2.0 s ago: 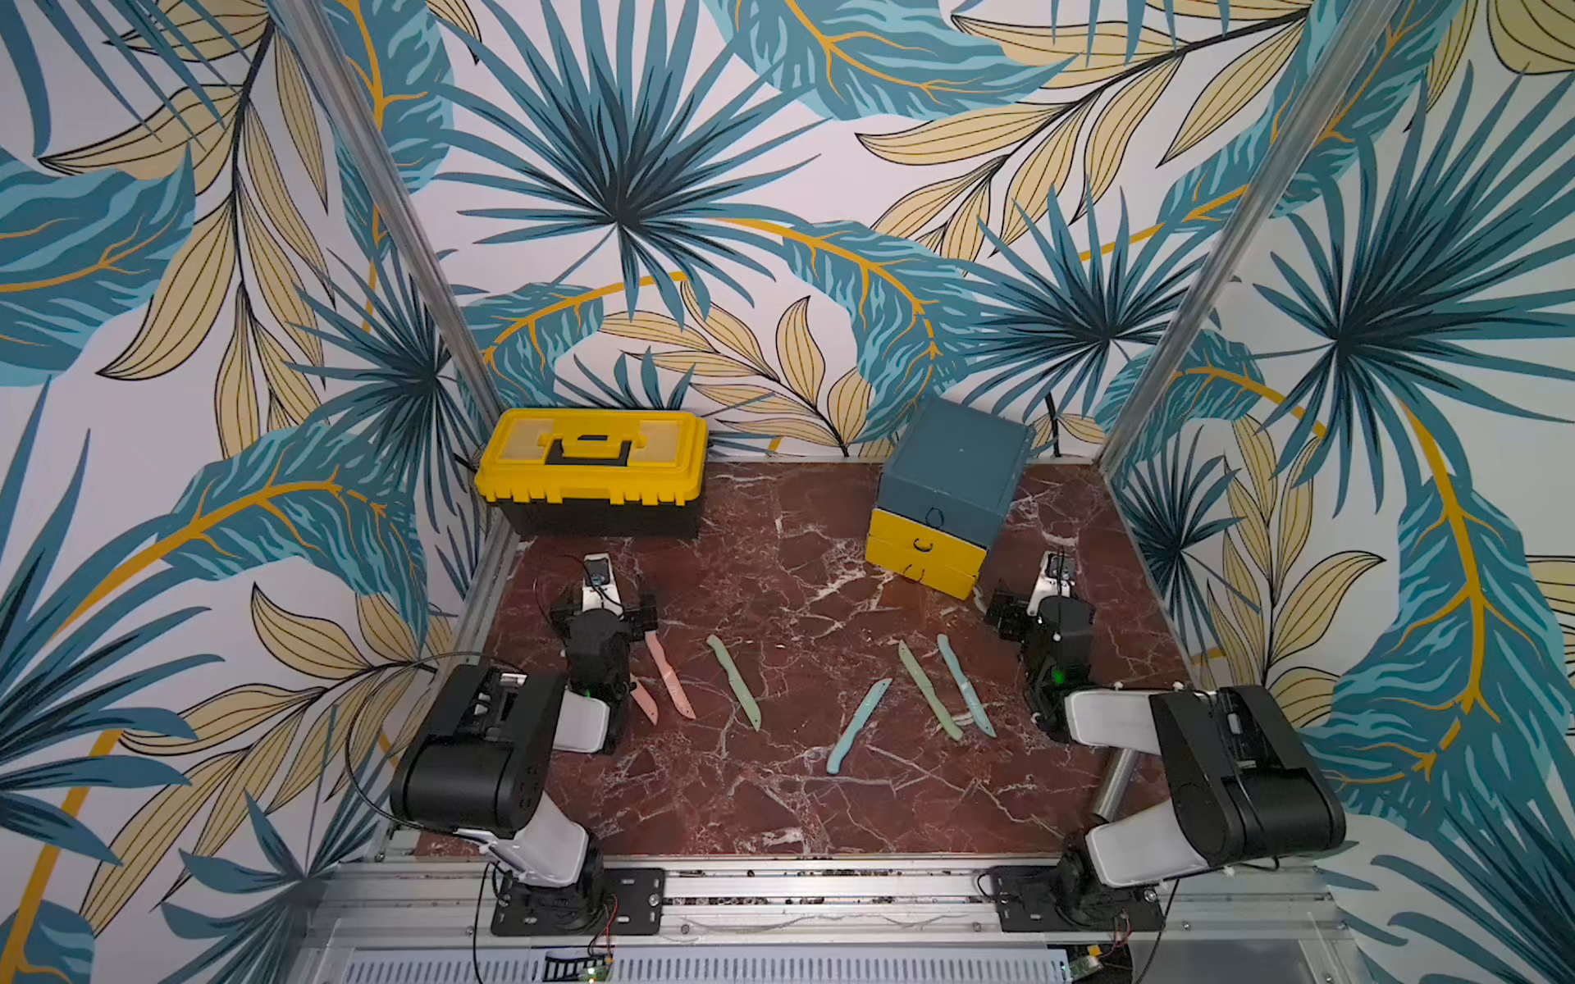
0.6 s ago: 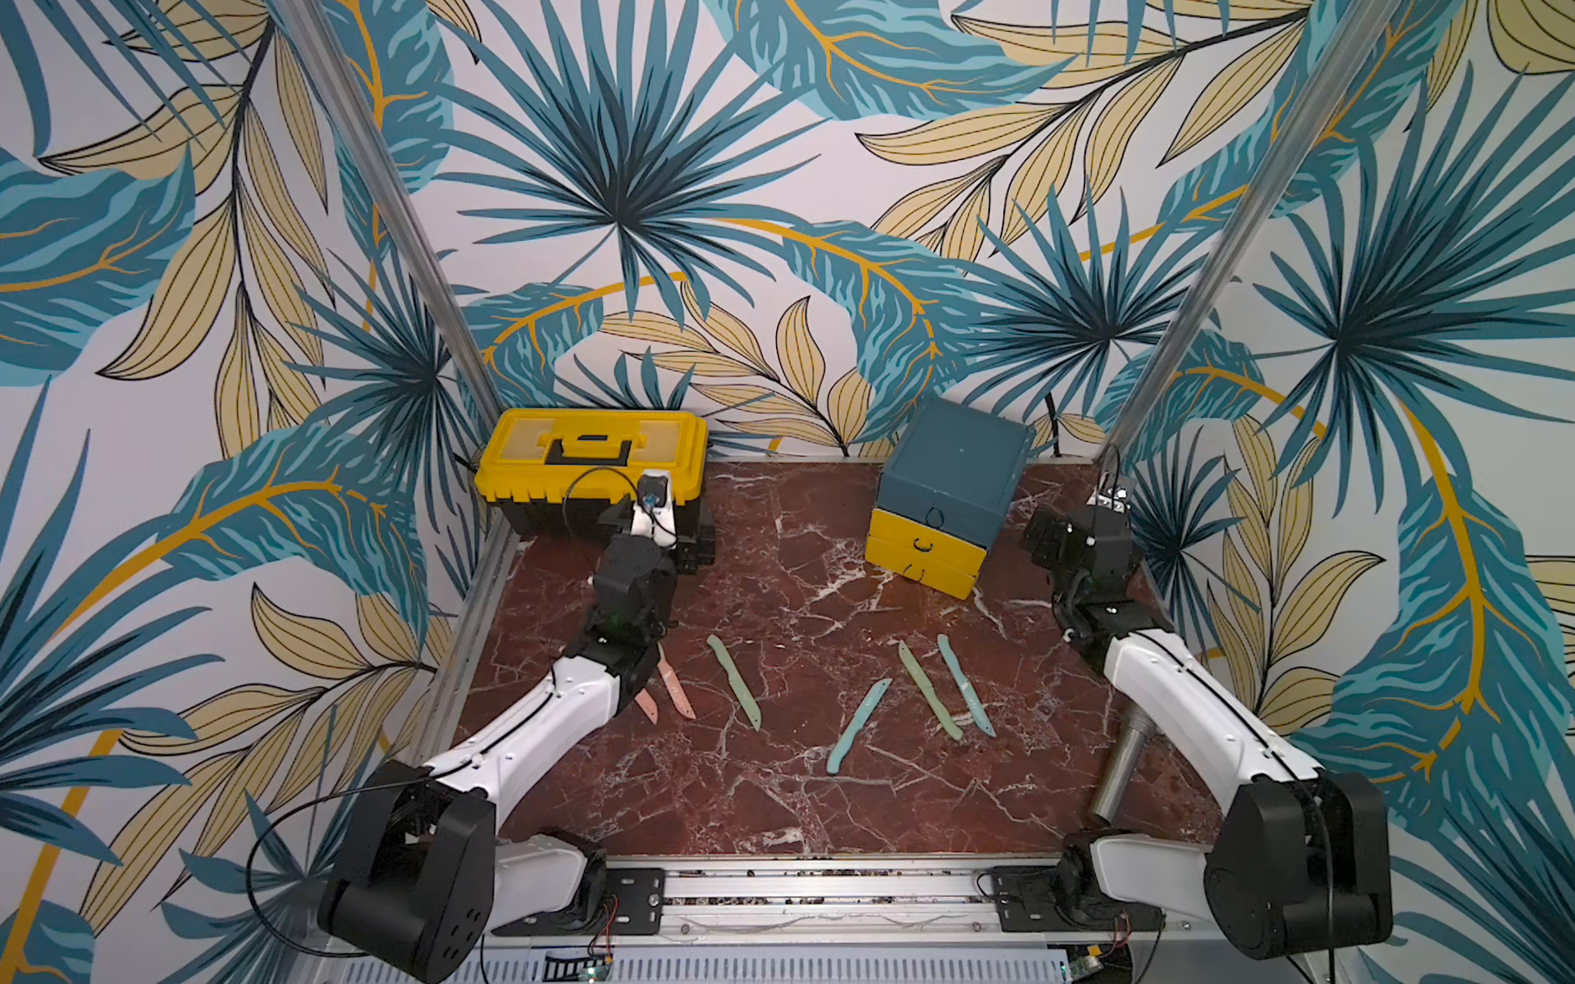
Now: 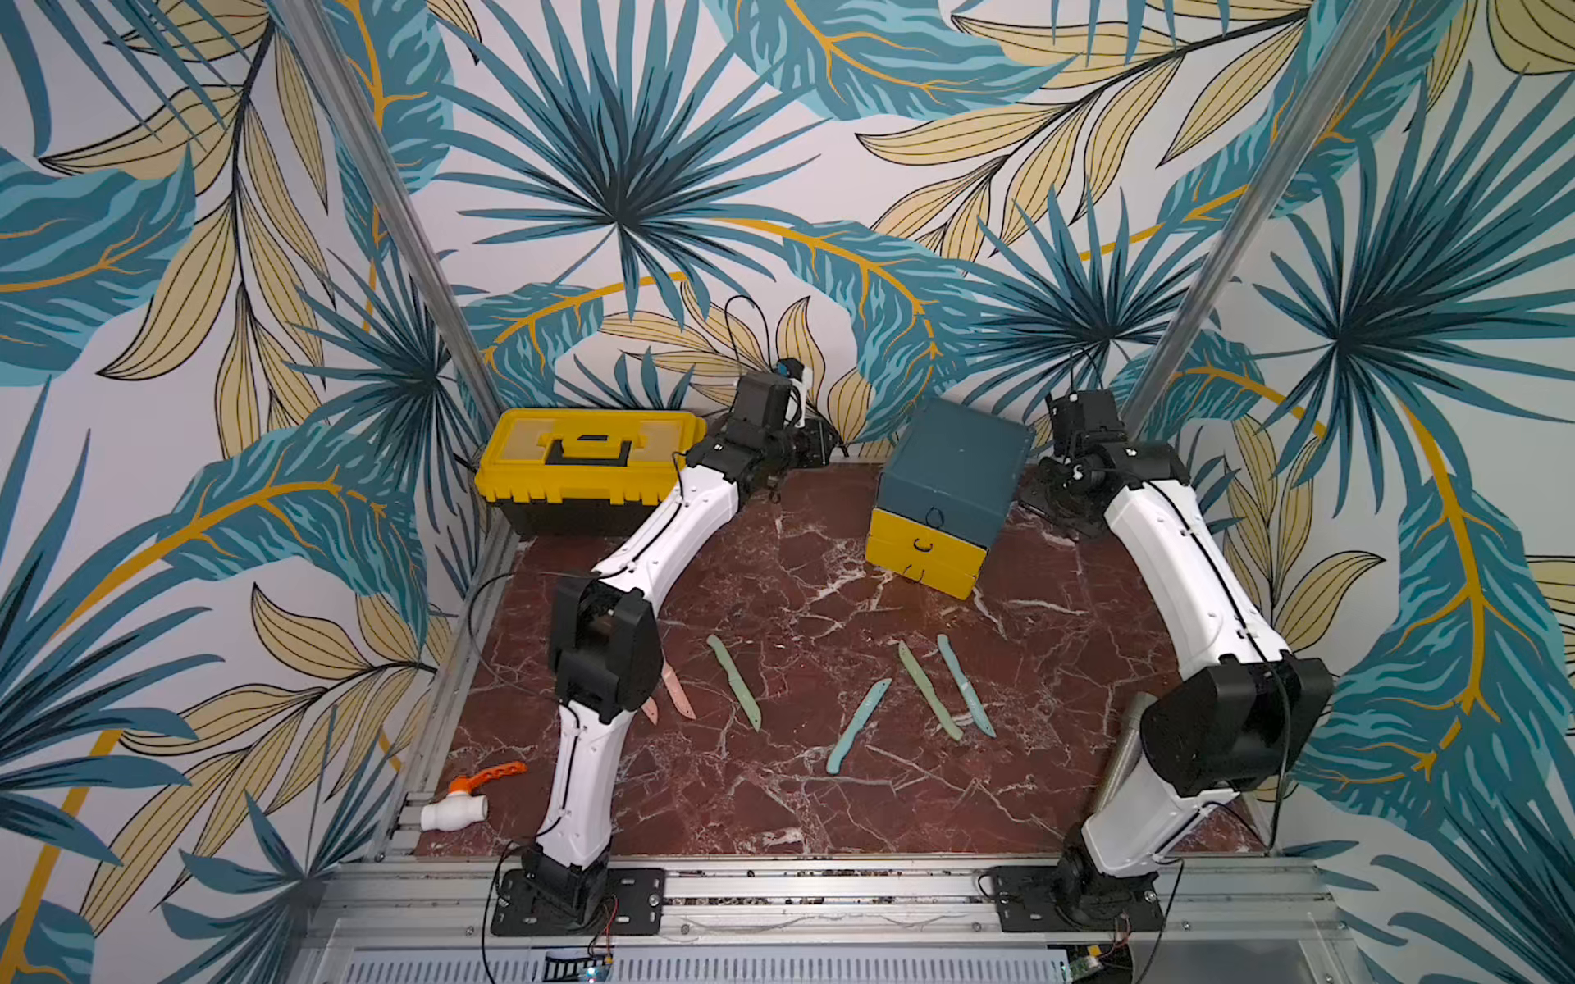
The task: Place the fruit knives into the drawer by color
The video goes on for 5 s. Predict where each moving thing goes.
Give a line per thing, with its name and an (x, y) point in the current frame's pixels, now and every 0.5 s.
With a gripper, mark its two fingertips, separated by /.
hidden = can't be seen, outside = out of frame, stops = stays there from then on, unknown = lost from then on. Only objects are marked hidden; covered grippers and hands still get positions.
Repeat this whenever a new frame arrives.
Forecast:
teal and yellow drawer cabinet: (948, 494) (948, 494) (945, 494) (935, 487) (923, 492) (863, 512) (827, 524) (827, 524) (827, 524) (819, 517) (802, 509)
teal drawer: (948, 485) (948, 485) (945, 485) (938, 475) (925, 482) (870, 499) (837, 509) (837, 509) (837, 509) (827, 502) (810, 494)
yellow drawer: (935, 519) (935, 519) (933, 519) (928, 512) (920, 522) (868, 537) (837, 546) (837, 546) (837, 546) (827, 539) (812, 531)
robot's left gripper: (823, 435)/(837, 434) (844, 459)/(845, 458) (867, 457)/(867, 457) (876, 477)/(876, 476) (867, 478)/(867, 477) (830, 497)/(830, 496) (808, 477)/(824, 467) (790, 474)/(833, 466) (807, 496)/(826, 495) (809, 495)/(817, 495) (799, 481)/(806, 480)
robot's right gripper: (1051, 506)/(1054, 507) (1052, 531)/(1053, 532) (1024, 501)/(1024, 501) (999, 471)/(999, 472) (971, 475)/(971, 476) (881, 490)/(881, 491) (889, 470)/(905, 500) (937, 513)/(952, 561) (885, 537)/(892, 567) (864, 528)/(868, 549) (853, 515)/(856, 535)

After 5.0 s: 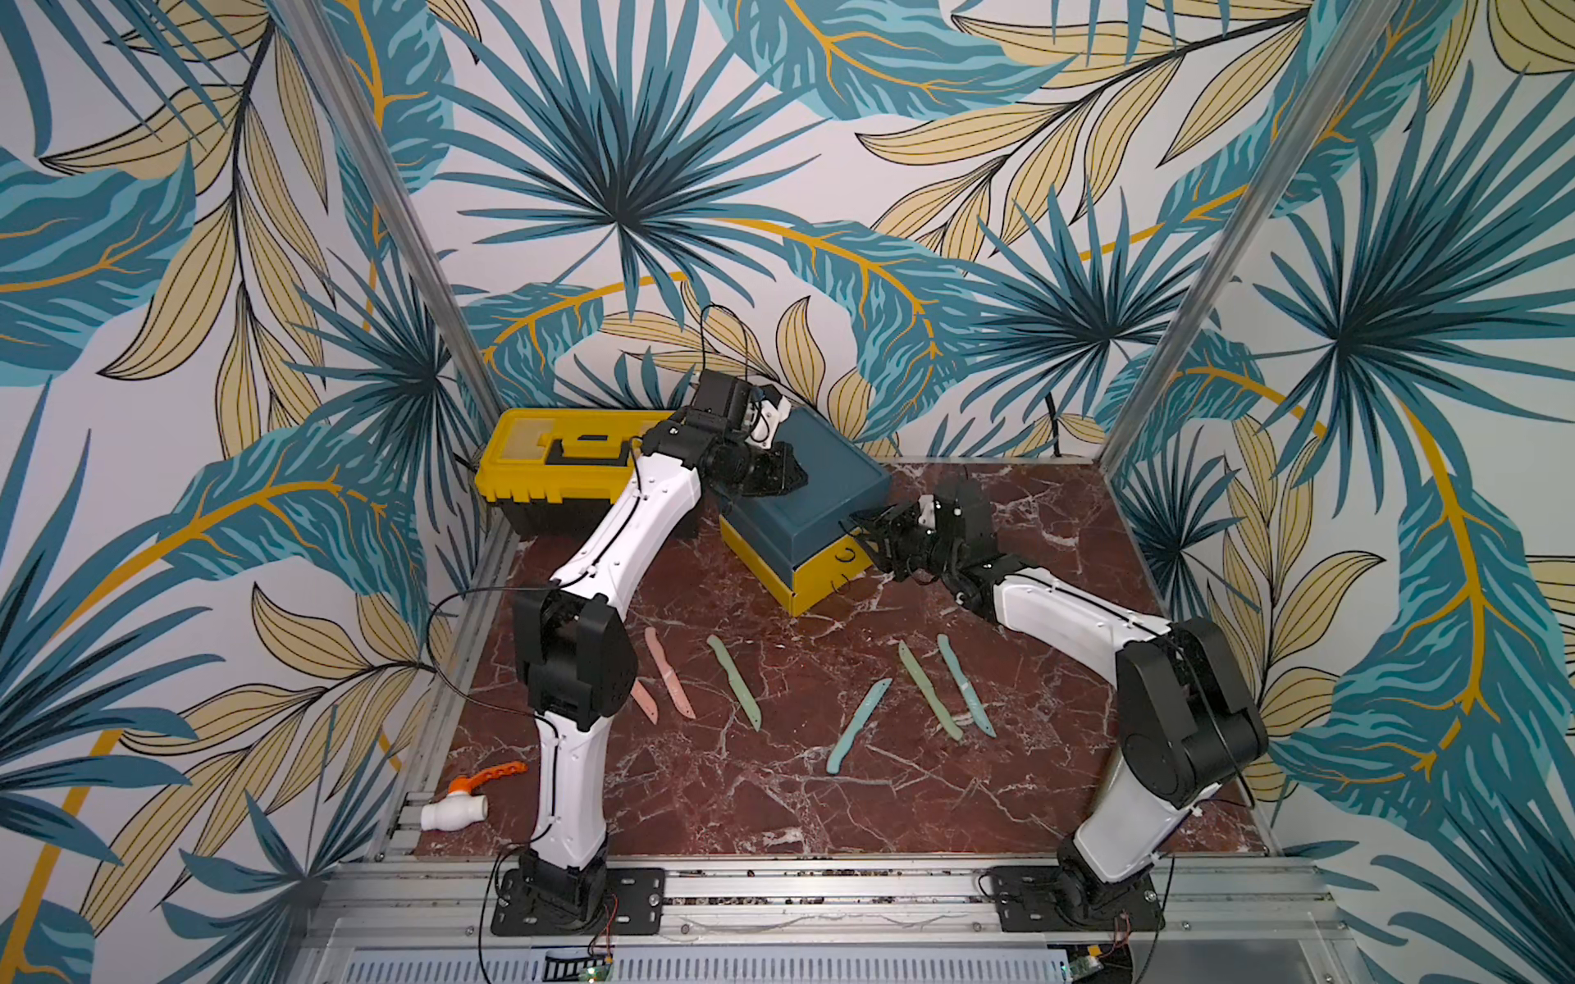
teal drawer: (810, 494) (815, 499) (832, 516) (849, 533) (860, 544) stops
robot's left gripper: (799, 481)/(806, 480) (799, 480)/(806, 479) (799, 480)/(806, 479) (800, 480)/(807, 479) (794, 476)/(822, 473) (800, 478)/(853, 474) (790, 569)/(851, 583) (772, 641)/(832, 657) (768, 652)/(827, 665) stops
robot's right gripper: (853, 515)/(856, 535) (852, 515)/(852, 517) (872, 538)/(873, 539) (907, 576)/(908, 580) (932, 560)/(965, 598) (949, 640)/(1003, 659) (944, 682)/(989, 692) (940, 677)/(964, 682) stops

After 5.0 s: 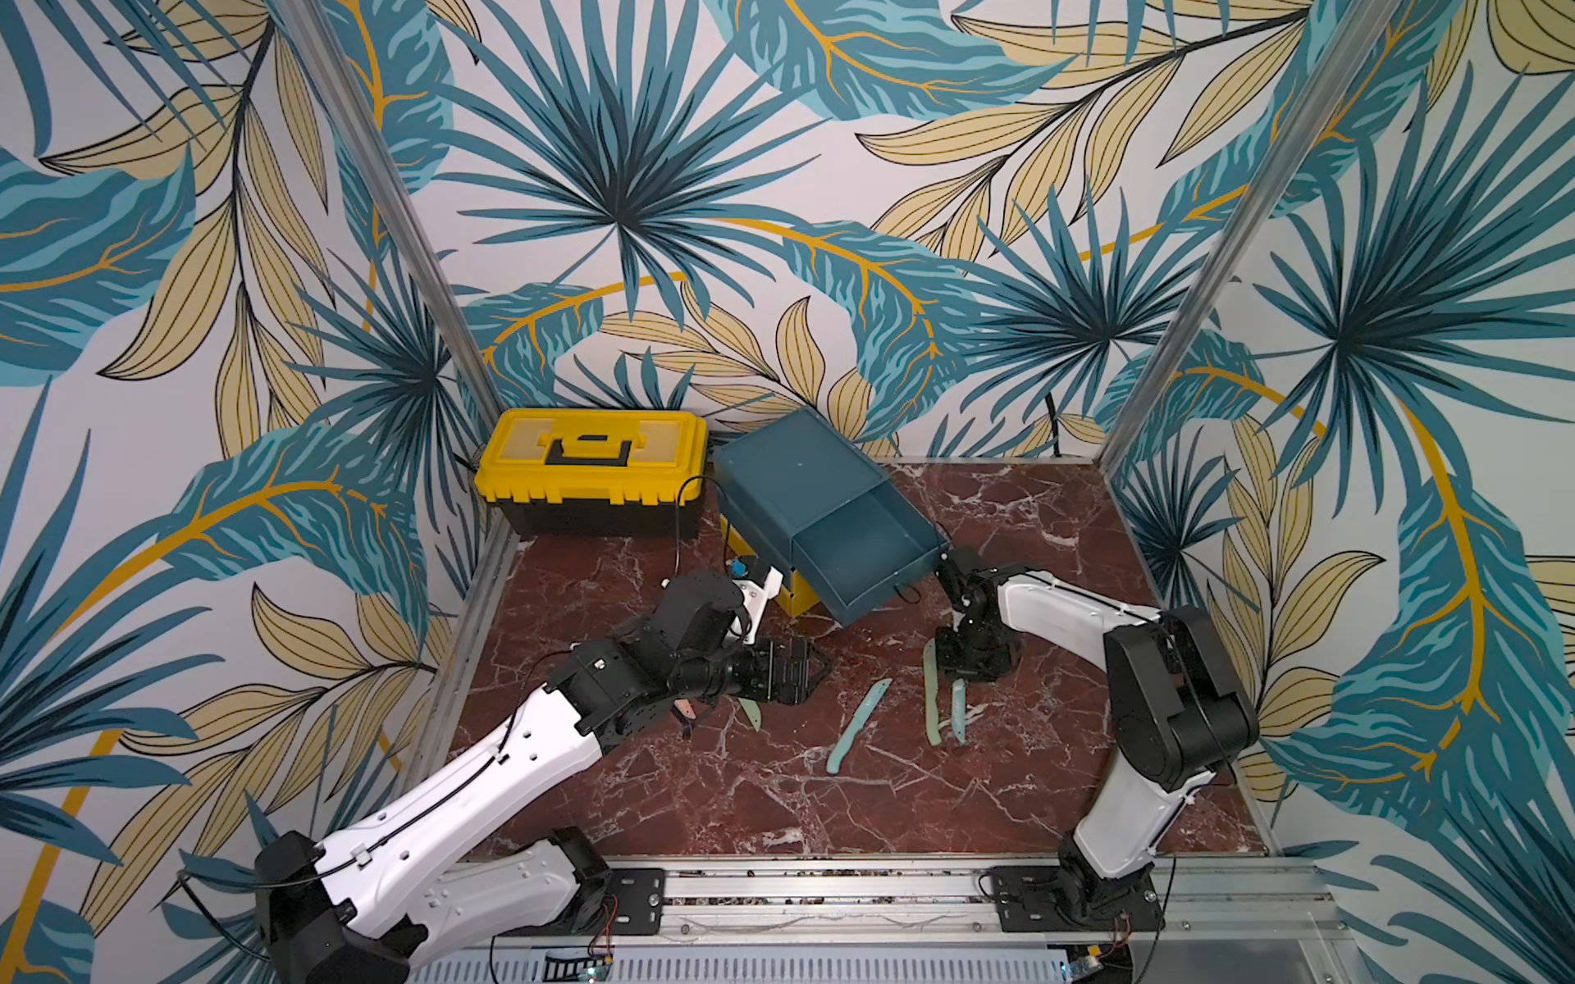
light blue fruit knife: (957, 691) (964, 691) (987, 687) (989, 653) (944, 587) (886, 545) (871, 561) stops
robot's left gripper: (775, 657)/(832, 666) (776, 657)/(834, 666) (779, 651)/(838, 663) (789, 622)/(848, 640) (775, 592)/(833, 604) (776, 594)/(834, 606) (771, 600)/(828, 612) (757, 642)/(813, 654) (745, 708)/(800, 720) (724, 714)/(781, 725) (718, 718)/(775, 729)
robot's right gripper: (951, 678)/(969, 679) (955, 677)/(965, 678) (985, 676)/(994, 677) (998, 634)/(1008, 639) (956, 570)/(962, 579) (885, 521)/(891, 530) (870, 486)/(890, 518) (891, 645)/(917, 674) (831, 735)/(864, 755) (802, 725)/(835, 740) (825, 746)/(853, 757)

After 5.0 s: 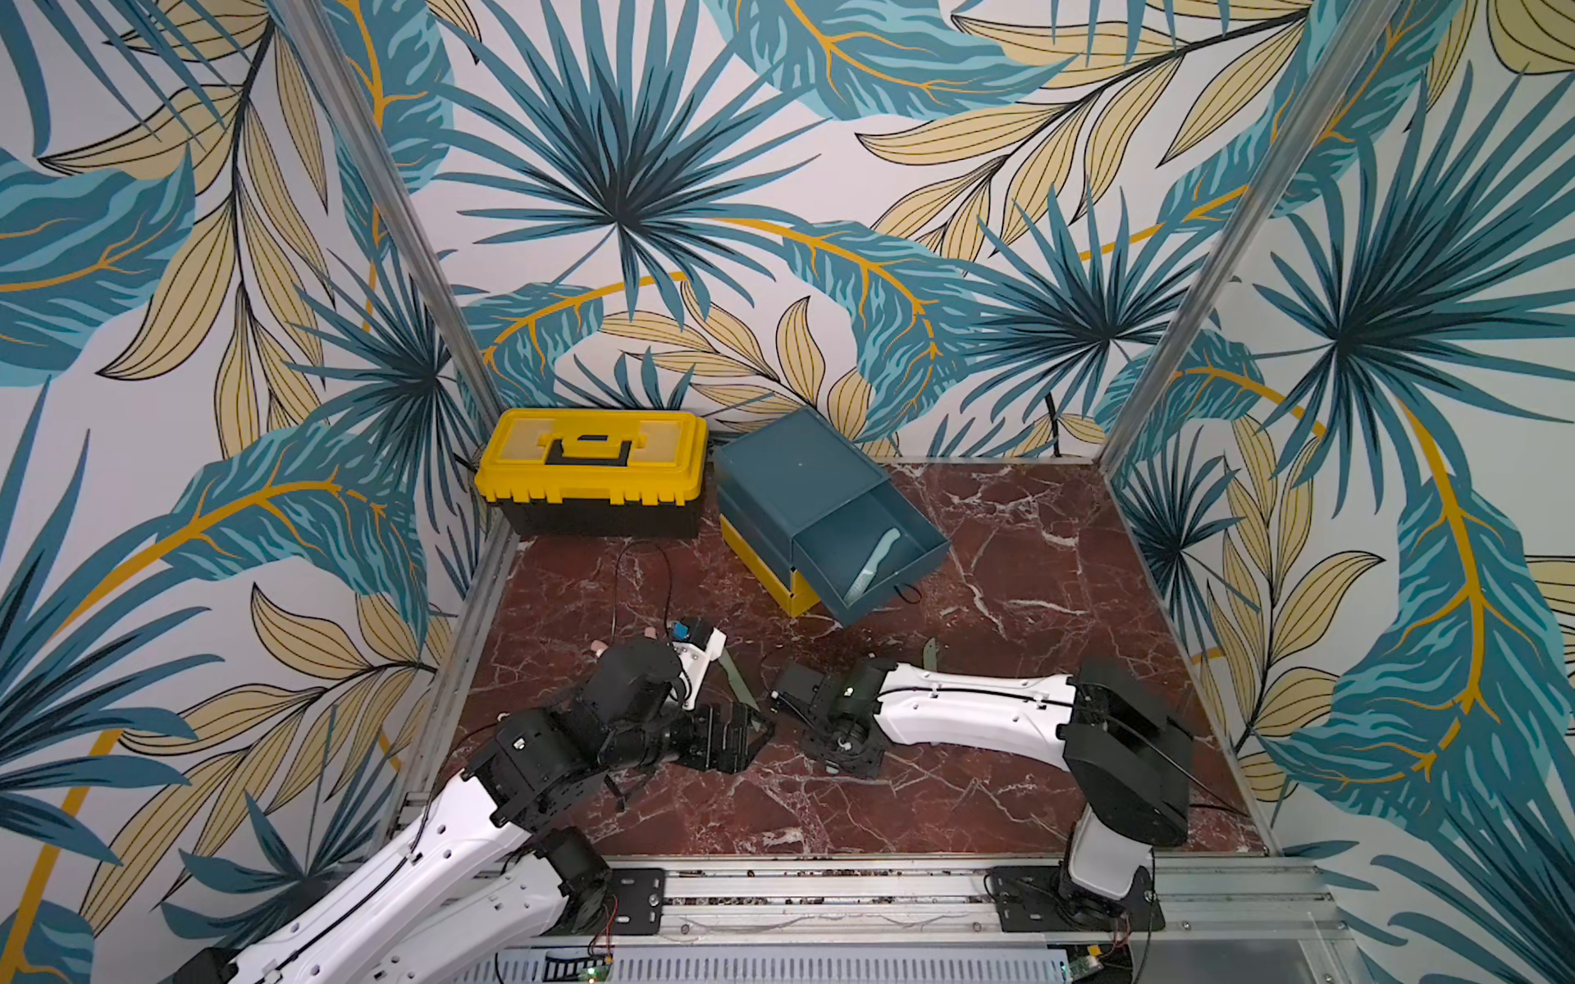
green fruit knife: (933, 694) (933, 694) (935, 694) (1004, 713) stops
robot's left gripper: (718, 718)/(775, 729) (714, 718)/(772, 729) (714, 718)/(772, 728) (731, 712)/(788, 721) (758, 700)/(815, 712) (768, 696)/(825, 709) stops
robot's right gripper: (825, 746)/(851, 757) (832, 759)/(847, 765) (874, 769)/(886, 774) (952, 761)/(962, 767) (962, 746)/(991, 762) (967, 724)/(995, 738) (957, 724)/(980, 735) (956, 723)/(974, 733) (954, 719)/(975, 731) (954, 717)/(969, 725) (955, 718)/(965, 723)

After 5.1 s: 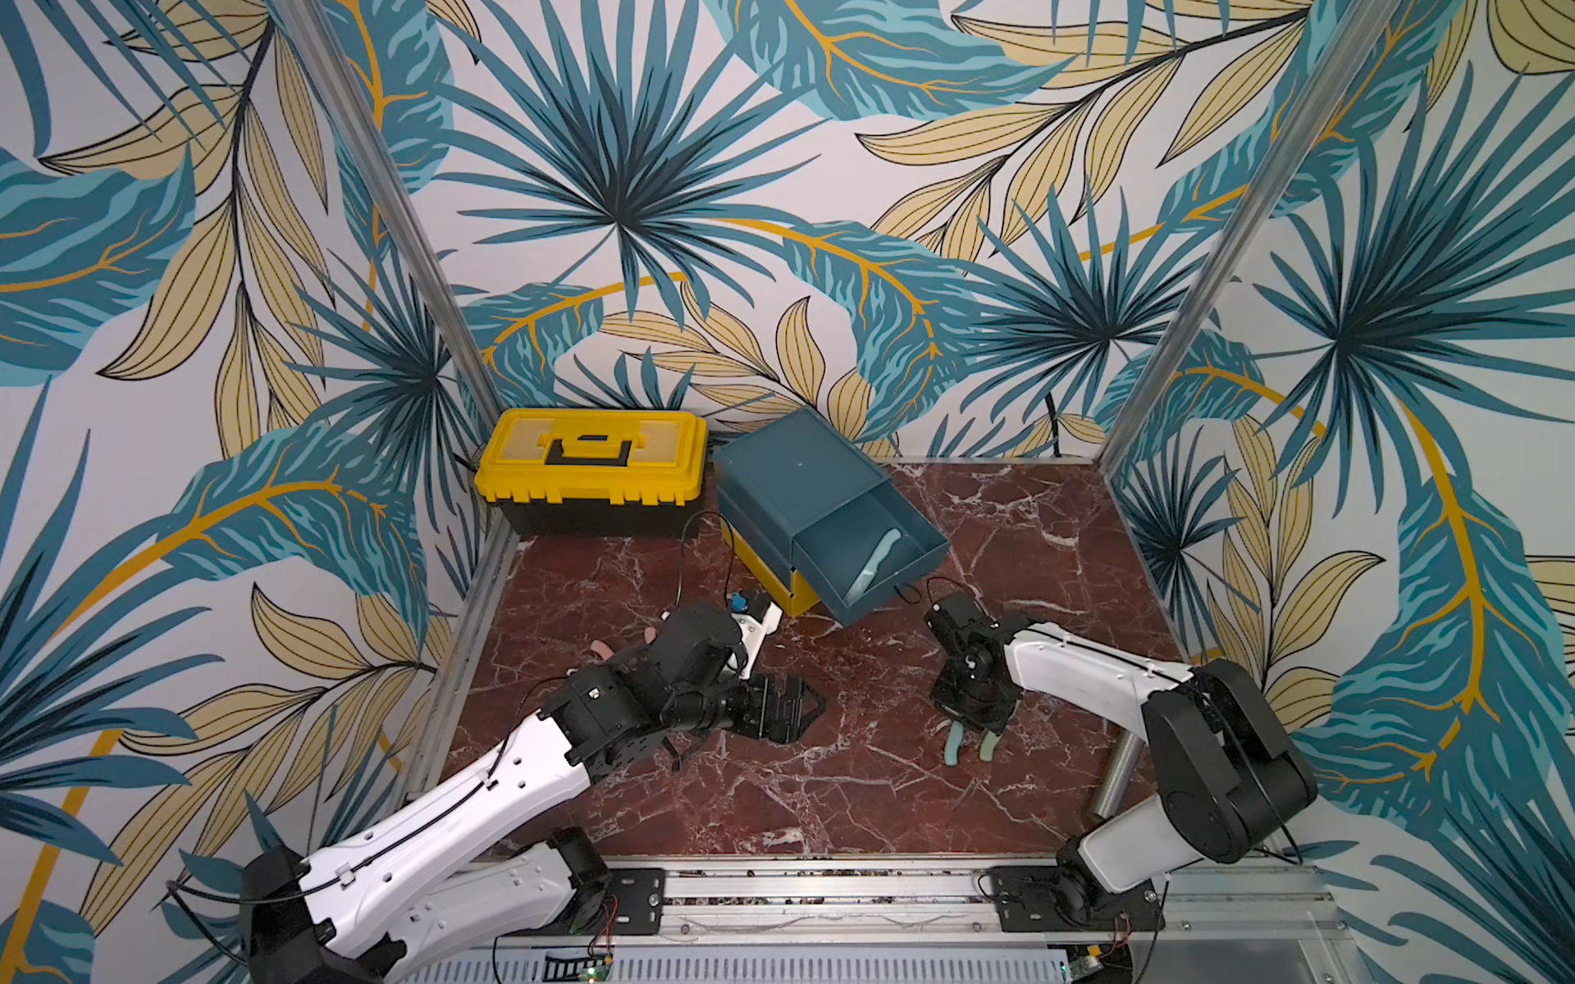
teal drawer: (861, 544) (861, 544) (861, 544) (861, 544) (861, 544) (861, 544) (860, 543) (850, 532) (823, 506) (816, 500) (809, 494)
light blue fruit knife: (871, 566) (871, 566) (871, 566) (871, 566) (871, 568) (876, 568) (875, 567) (865, 557) (839, 529) hidden hidden
light blue fruit knife: (967, 716) (994, 708) (960, 618) (925, 528) (869, 546) (846, 553) (843, 552) (833, 540) (810, 517) hidden hidden
robot's left gripper: (769, 691)/(826, 705) (776, 676)/(833, 692) (791, 605)/(852, 625) (782, 525)/(842, 538) (791, 477)/(849, 482) (821, 456)/(836, 456) (813, 477)/(813, 477) stops
robot's right gripper: (955, 718)/(965, 723) (984, 709)/(993, 715) (986, 638)/(995, 647) (920, 526)/(927, 534) (860, 511)/(880, 531) (902, 517)/(903, 518) (919, 606)/(920, 606) (899, 579)/(900, 579) (866, 537)/(866, 538) (855, 531)/(856, 533) (850, 538)/(857, 553)

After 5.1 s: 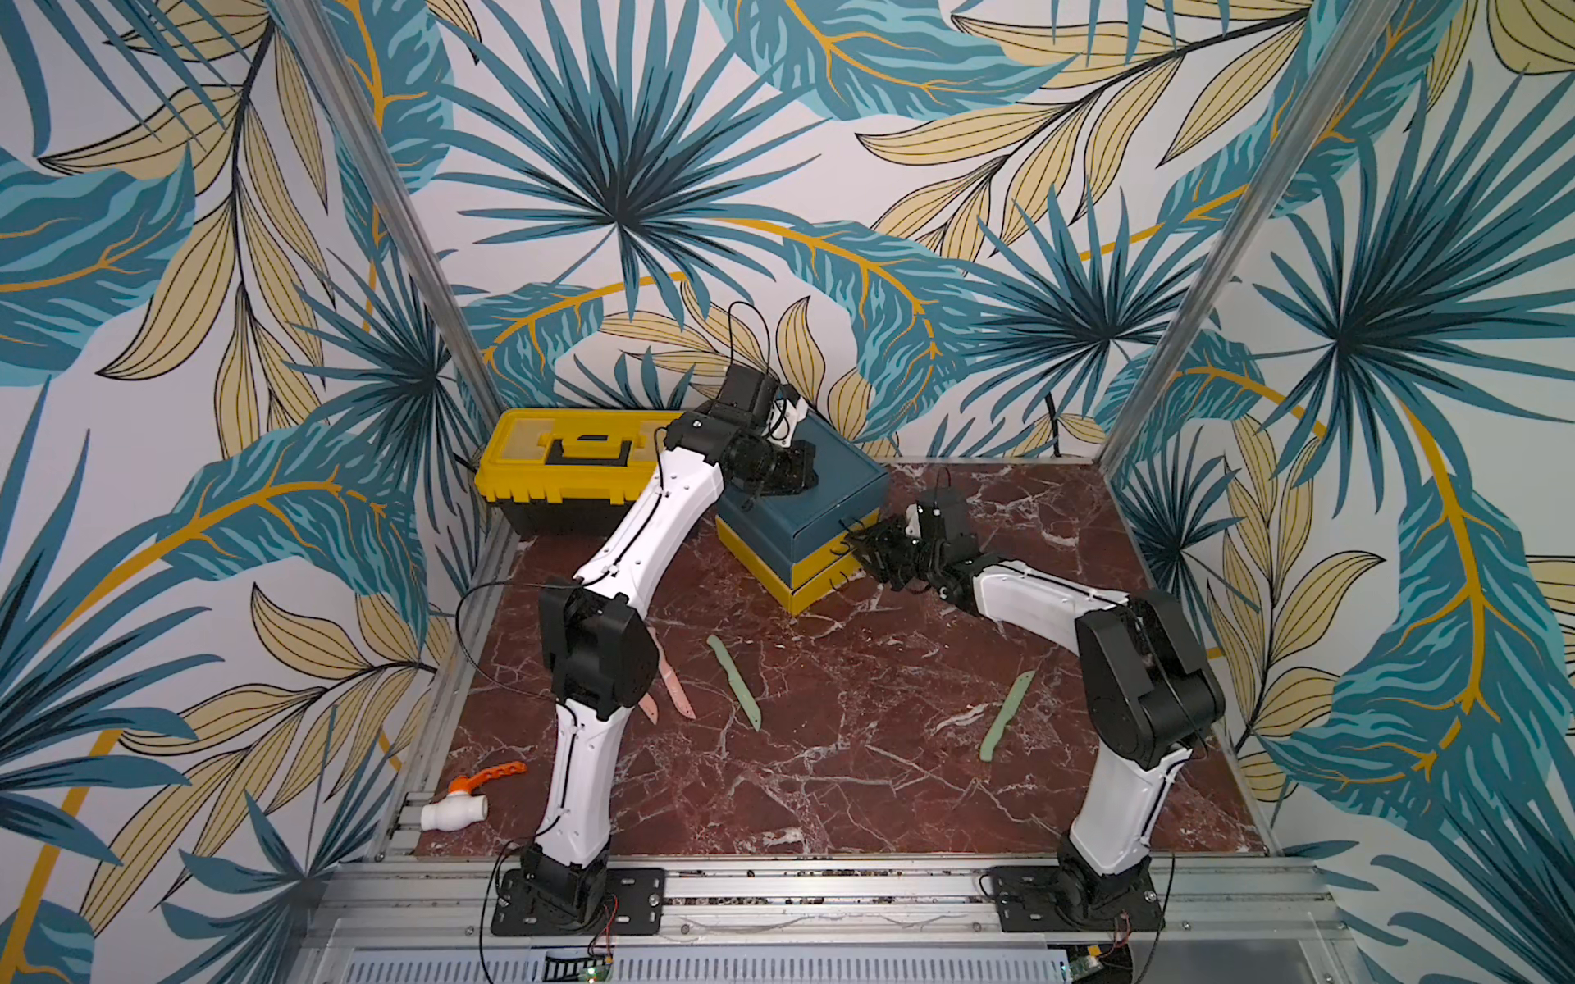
yellow drawer: (810, 529) (807, 527) (805, 526) (805, 526) (811, 531) (825, 541) (840, 552) (851, 560) stops
robot's left gripper: (817, 482)/(818, 482) (816, 482)/(817, 482) (816, 482)/(817, 482) (817, 483)/(817, 483) (817, 483)/(817, 483) (817, 483)/(817, 483) (814, 482)/(815, 482) (813, 483)/(813, 483) (794, 482)/(828, 478) (829, 525)/(890, 532) (840, 635)/(898, 646)
robot's right gripper: (847, 535)/(853, 550) (844, 536)/(847, 547) (847, 546)/(850, 558) (845, 535)/(848, 549) (840, 532)/(842, 541) (843, 542)/(844, 544) (886, 566)/(887, 568) (897, 581)/(899, 586) (932, 589)/(955, 625) (979, 688)/(1021, 719) (985, 723)/(1017, 745)

